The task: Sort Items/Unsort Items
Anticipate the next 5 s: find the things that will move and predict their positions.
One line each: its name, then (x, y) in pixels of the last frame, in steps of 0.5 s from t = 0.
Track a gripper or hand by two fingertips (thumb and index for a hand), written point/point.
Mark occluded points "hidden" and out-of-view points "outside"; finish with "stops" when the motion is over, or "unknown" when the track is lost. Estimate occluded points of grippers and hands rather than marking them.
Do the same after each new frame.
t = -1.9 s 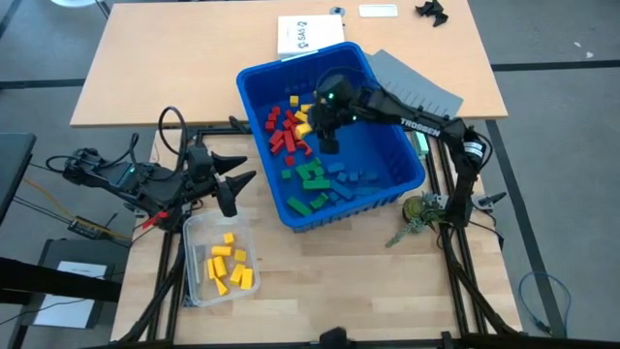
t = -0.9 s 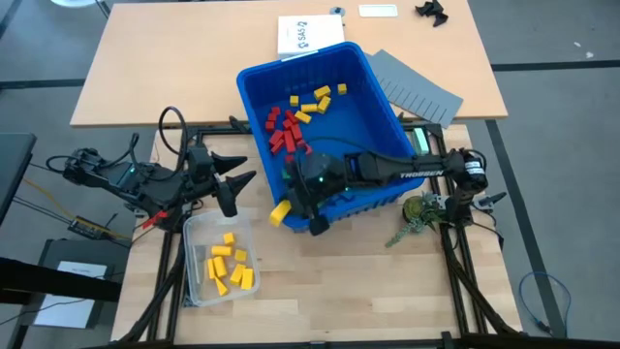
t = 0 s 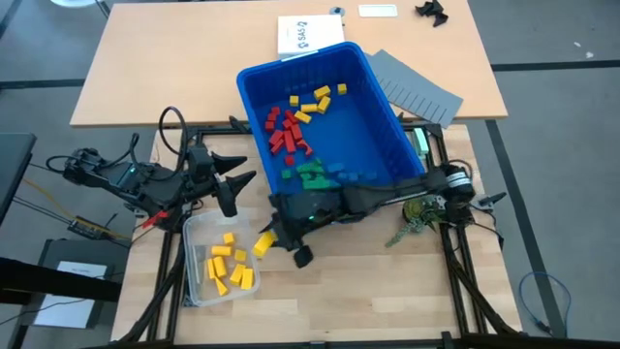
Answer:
yellow arch block: (263, 244) (237, 248) (230, 275) (231, 285) stops
gloved human hand: outside outside outside outside outside outside (346, 302)/(363, 287) (353, 290)/(368, 272) (355, 288)/(369, 270) (354, 291)/(367, 274) (354, 304)/(370, 285)
robot's right gripper: (266, 245)/(261, 235) (237, 249)/(235, 238) (234, 253)/(230, 233) (269, 201)/(267, 179) (294, 128)/(298, 108) (296, 110)/(305, 93) (305, 102)/(314, 87) (308, 111)/(310, 95) (313, 119)/(313, 104) (311, 118)/(312, 111) (312, 109)/(312, 103)

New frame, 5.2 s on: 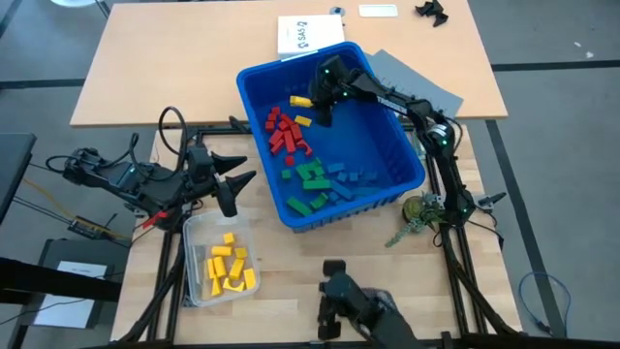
yellow cylinder block: (302, 102) (289, 133) (265, 203) (239, 245) (241, 246) (240, 238) stops
gloved human hand: (355, 309)/(371, 290) outside outside outside outside outside (388, 334)/(404, 323) (371, 291)/(384, 274) (363, 282)/(376, 265) (365, 289)/(378, 273) (363, 289)/(377, 273)
robot's right gripper: (309, 108)/(310, 102) (295, 139)/(294, 131) (273, 205)/(270, 196) (244, 249)/(241, 240) (246, 248)/(240, 225) (303, 181)/(299, 157) (327, 111)/(325, 89) (327, 114)/(323, 97) (329, 121)/(324, 106) (329, 125)/(327, 110) (324, 124)/(322, 109)

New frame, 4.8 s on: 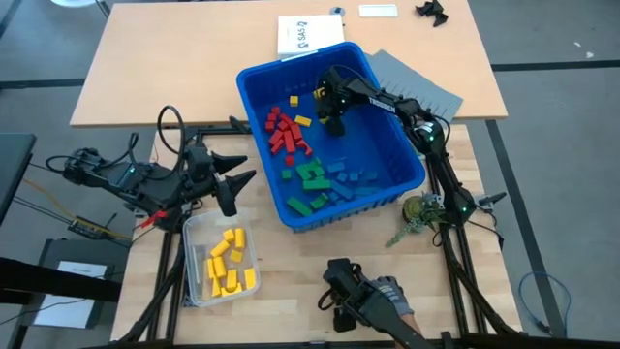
yellow rectangular block: (325, 117) (325, 120) (325, 121) (324, 122) (312, 121) (280, 174) (237, 232) (233, 238) (232, 242) (230, 247) (230, 250)
gloved human hand: (363, 294)/(376, 278) (362, 282)/(377, 264) (362, 282)/(378, 266) (366, 295)/(380, 279) (366, 343)/(380, 329) outside outside outside outside outside (353, 318)/(369, 302)
robot's right gripper: (324, 129)/(323, 114) (329, 123)/(324, 108) (330, 129)/(323, 116) (328, 128)/(326, 122) (314, 127)/(314, 120) (283, 181)/(281, 172) (244, 236)/(241, 227) (232, 246)/(229, 231) (255, 217)/(251, 194) (296, 136)/(297, 116) (303, 106)/(308, 90)

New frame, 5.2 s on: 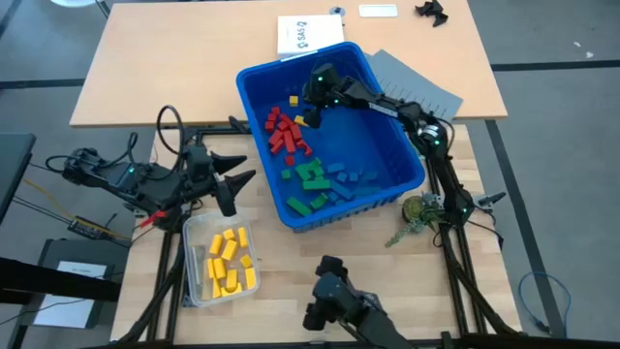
yellow rectangular block: (303, 120) (303, 120) (302, 120) (302, 110) (285, 131) (262, 177) (239, 227) (237, 234) (236, 244) (237, 258) (237, 258)
robot's right gripper: (301, 112)/(306, 97) (302, 121)/(306, 108) (304, 128)/(307, 118) (307, 118)/(309, 112) (289, 132)/(289, 124) (260, 194)/(258, 186) (241, 233)/(239, 223) (236, 243)/(234, 233) (236, 248)/(233, 233) (246, 225)/(243, 204) (290, 144)/(296, 123)

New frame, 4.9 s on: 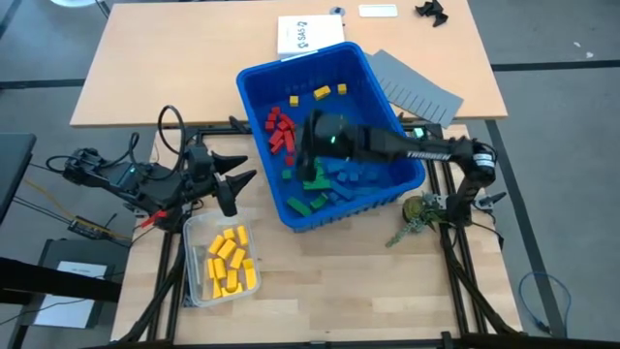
yellow rectangular block: (322, 92) (322, 92) (322, 92) (322, 92) (322, 92) (322, 92) (322, 92) (322, 92) (320, 91) (324, 98) (327, 107)
gloved human hand: outside outside outside outside outside outside outside (350, 304)/(372, 288) (344, 290)/(364, 274) (348, 295)/(369, 279) (368, 314)/(388, 298)
robot's left gripper: (248, 157)/(256, 171) (248, 157)/(256, 171) (249, 154)/(257, 167) (250, 150)/(261, 167) (274, 144)/(285, 159) (272, 121)/(285, 133) (284, 136)/(296, 147) (289, 143)/(300, 154) (289, 143)/(300, 155) (289, 145)/(301, 156) (292, 150)/(303, 162)
robot's right gripper: (282, 155)/(286, 133) (311, 114)/(319, 96) (327, 121)/(333, 103) (351, 142)/(357, 124) (355, 170)/(359, 151) (332, 153)/(339, 135) (314, 118)/(325, 104) (313, 93)/(325, 83) (311, 89)/(322, 81) (320, 103)/(330, 94) (322, 121)/(331, 110)

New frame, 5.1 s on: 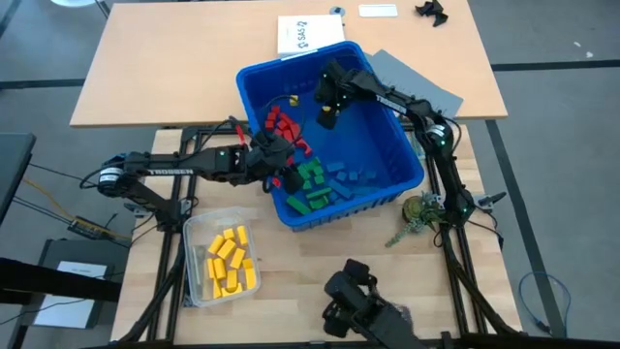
yellow rectangular block: (327, 109) (329, 110) (330, 111) (329, 111) (327, 115) (319, 113) (292, 130) (259, 184) (239, 239) (235, 253) (235, 257)
gloved human hand: (373, 318)/(392, 302) (377, 301)/(395, 284) (380, 292)/(397, 275) (382, 295)/(398, 278) (379, 301)/(395, 285) (377, 311)/(393, 295) outside outside outside outside (344, 346)/(362, 337)
robot's left gripper: (291, 149)/(301, 162) (286, 149)/(296, 162) (287, 148)/(297, 162) (290, 147)/(300, 160) (290, 147)/(300, 160) (289, 147)/(299, 160) (262, 130)/(273, 145) (242, 112)/(255, 126) (243, 113)/(255, 126) (243, 116)/(255, 129) (246, 116)/(260, 130)
robot's right gripper: (322, 117)/(329, 104) (334, 113)/(334, 98) (330, 116)/(331, 102) (334, 121)/(335, 107) (333, 127)/(333, 121) (323, 120)/(324, 114) (302, 131)/(301, 124) (264, 193)/(262, 184) (237, 239)/(234, 225) (274, 186)/(270, 164) (294, 108)/(302, 94)

